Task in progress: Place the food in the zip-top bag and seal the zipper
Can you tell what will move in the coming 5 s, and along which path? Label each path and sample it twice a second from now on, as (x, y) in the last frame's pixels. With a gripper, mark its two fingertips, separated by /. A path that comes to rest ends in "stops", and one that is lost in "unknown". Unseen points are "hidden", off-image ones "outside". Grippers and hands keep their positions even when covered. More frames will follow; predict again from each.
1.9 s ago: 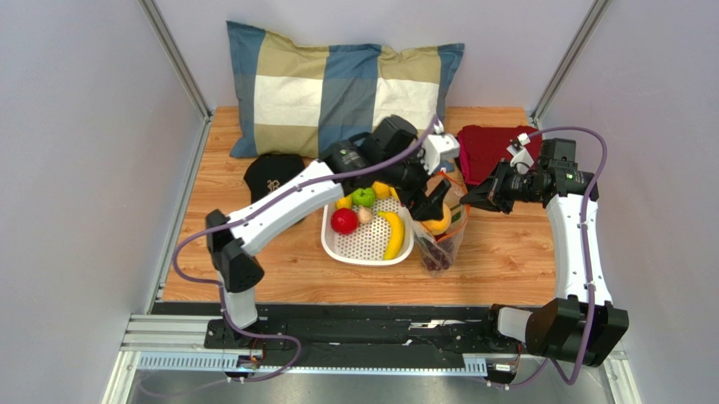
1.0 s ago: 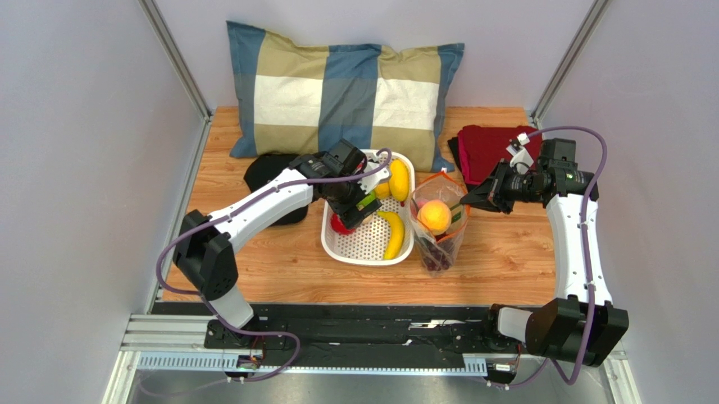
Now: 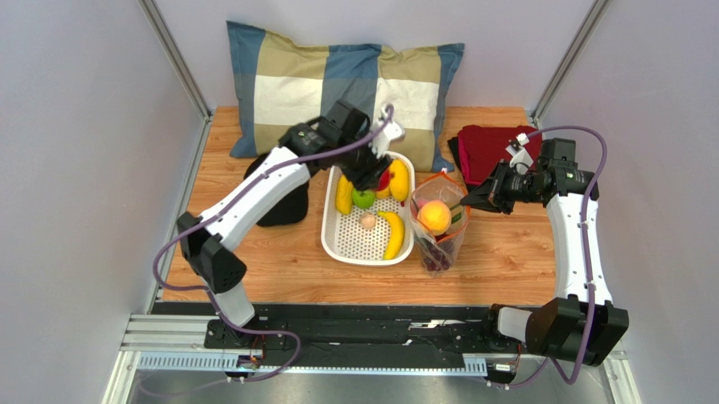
clear zip-top bag with orange zipper: (439, 220) (439, 220) (436, 227) (435, 226) (437, 229) (447, 233) stops
orange fruit: (434, 217) (434, 217) (429, 239) (429, 239) (429, 242) (436, 246) (434, 243) (436, 242) (435, 244) (437, 246) (440, 251)
red apple: (377, 178) (441, 174) (444, 209) (447, 218) (451, 225) (463, 233) (461, 230) (463, 230) (462, 230) (466, 228) (453, 219)
small beige egg-shaped food: (367, 221) (370, 236) stops
robot's left gripper: (367, 171)/(377, 187) (427, 166)/(436, 184) (426, 203)/(441, 226) (397, 167)/(414, 191) (422, 206)/(427, 212) (446, 207)/(446, 207) (443, 206)/(443, 206) (447, 210)/(447, 210) (450, 209)/(450, 209) (452, 205)/(452, 211) (421, 169)/(426, 195)
robot's right gripper: (462, 202)/(462, 202) (462, 201)/(462, 201) (461, 200)/(461, 200) (463, 201)/(463, 201) (459, 213)/(459, 213) (463, 197)/(473, 197) (486, 192)/(495, 178) (464, 197)/(468, 174) (459, 198)/(460, 187) (467, 194)/(467, 193) (465, 193)/(465, 193)

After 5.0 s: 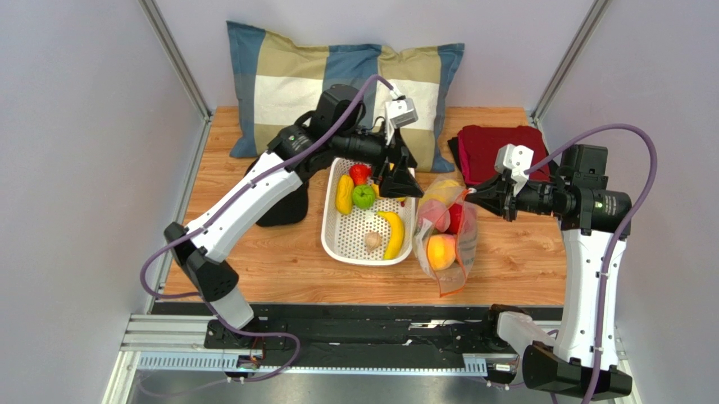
clear zip-top bag with orange zipper: (446, 232) (443, 243) (468, 226) (460, 242) (449, 238) (453, 236) (442, 230) stops
orange fruit: (440, 251) (421, 256) (451, 209) (458, 202) (427, 225) (426, 224) (417, 225) stops
red apple: (453, 219) (464, 253) (463, 248) (445, 256) (455, 256) (455, 251) stops
robot's left gripper: (418, 168)/(424, 195) (428, 167)/(442, 195) (458, 179)/(469, 206) (464, 193)/(459, 227) (473, 189)/(464, 228) (465, 209)/(463, 215) (446, 202)/(446, 202) (450, 209)/(450, 209) stops
robot's right gripper: (464, 195)/(465, 195) (470, 211)/(470, 210) (478, 216)/(479, 215) (471, 222)/(471, 221) (469, 213)/(469, 212) (473, 209)/(473, 208) (469, 218)/(478, 196) (456, 224)/(462, 210) (457, 221)/(465, 202) (457, 214)/(462, 199) (459, 205)/(459, 204)

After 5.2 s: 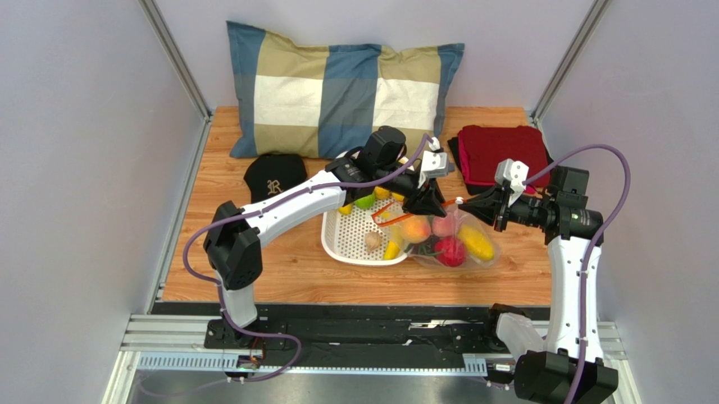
clear zip-top bag with orange zipper: (440, 233) (440, 232) (440, 232) (441, 232) (442, 231) (448, 229) (456, 220) (461, 214) (457, 198) (452, 176) (447, 166)
orange fruit: (415, 228) (415, 228) (415, 228) (416, 227) (418, 226) (420, 225) (431, 218) (435, 210) (434, 192) (431, 167) (427, 155)
red apple: (451, 251) (452, 250) (452, 250) (452, 250) (454, 249) (458, 245) (470, 235) (474, 229) (469, 213) (463, 190) (459, 181)
robot's left gripper: (447, 208)/(446, 216) (458, 187)/(457, 207) (463, 193)/(462, 207) (461, 200)/(461, 201) (446, 203)/(446, 204) (424, 206)/(424, 207) (409, 204)/(409, 205) (399, 208)/(399, 209) (408, 169)/(408, 170) (404, 152)/(404, 152) (378, 127)/(396, 144)
robot's right gripper: (459, 205)/(459, 205) (460, 206)/(460, 206) (460, 206)/(460, 206) (462, 205)/(462, 205) (466, 202)/(466, 202) (475, 197)/(475, 197) (497, 186)/(497, 186) (507, 185)/(507, 185) (511, 165)/(511, 165) (493, 144)/(493, 144) (493, 129)/(515, 123)

